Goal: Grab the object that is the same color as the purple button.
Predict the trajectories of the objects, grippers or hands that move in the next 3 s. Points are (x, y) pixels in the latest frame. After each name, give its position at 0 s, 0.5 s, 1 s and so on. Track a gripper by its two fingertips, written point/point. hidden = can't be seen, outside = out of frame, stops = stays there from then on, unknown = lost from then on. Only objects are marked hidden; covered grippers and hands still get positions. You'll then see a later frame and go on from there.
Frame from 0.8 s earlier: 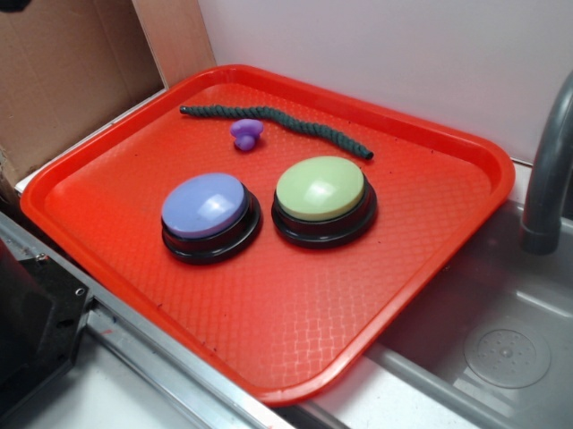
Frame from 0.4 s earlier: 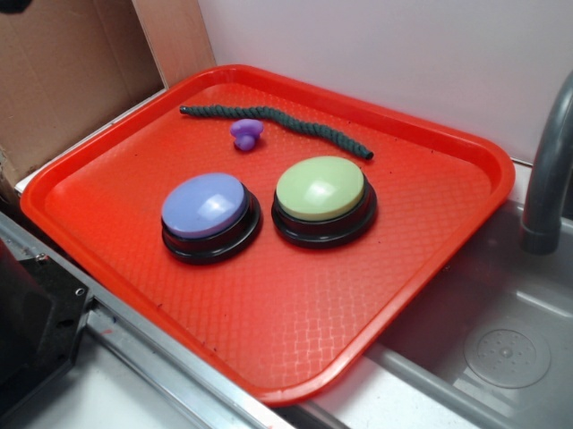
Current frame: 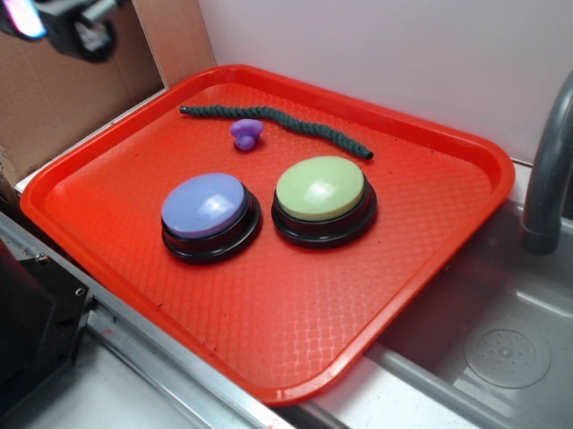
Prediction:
small purple mushroom toy: (246, 133) (246, 133) (246, 133) (246, 131) (250, 129) (246, 116) (212, 88)
robot's right gripper: (35, 33)/(86, 46) (127, 78)/(188, 82) (184, 106)/(244, 109) (222, 130)/(279, 135) (231, 137)/(281, 141) (230, 133)/(265, 137) (215, 99)/(252, 105)

